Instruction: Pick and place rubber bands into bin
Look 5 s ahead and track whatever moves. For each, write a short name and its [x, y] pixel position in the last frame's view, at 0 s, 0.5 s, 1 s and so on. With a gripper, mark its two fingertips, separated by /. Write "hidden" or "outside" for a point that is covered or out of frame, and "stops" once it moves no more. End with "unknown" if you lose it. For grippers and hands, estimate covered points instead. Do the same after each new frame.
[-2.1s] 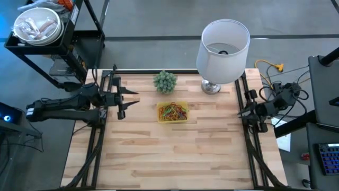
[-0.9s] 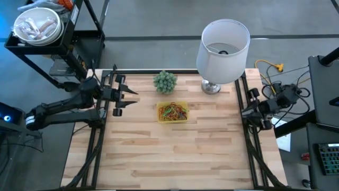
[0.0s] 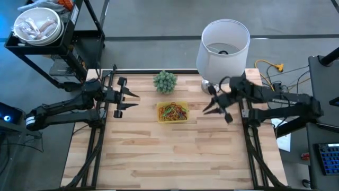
robot's left gripper: [139, 97]/[138, 103] [136, 97]/[135, 103] [133, 95]/[133, 101] [126, 87]/[127, 93] [118, 84]/[119, 89] [129, 88]/[130, 94] [131, 98]/[131, 104] [135, 103]/[134, 109] [136, 105]/[135, 111] [132, 107]/[131, 112] [133, 105]/[133, 111]
robot's right gripper: [203, 115]/[203, 114] [216, 111]/[215, 109] [220, 109]/[220, 108] [218, 106]/[217, 104] [217, 106]/[217, 104] [218, 106]/[217, 104] [218, 106]/[217, 104] stops

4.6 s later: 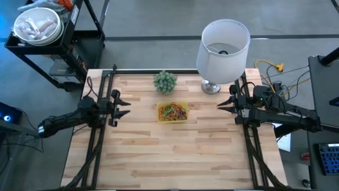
robot's right gripper: [217, 108]/[217, 106] [216, 108]/[215, 106] [216, 108]/[216, 107] [221, 109]/[221, 107] [221, 106]/[221, 104] [216, 111]/[216, 109] [215, 112]/[214, 111] [215, 117]/[215, 116] stops

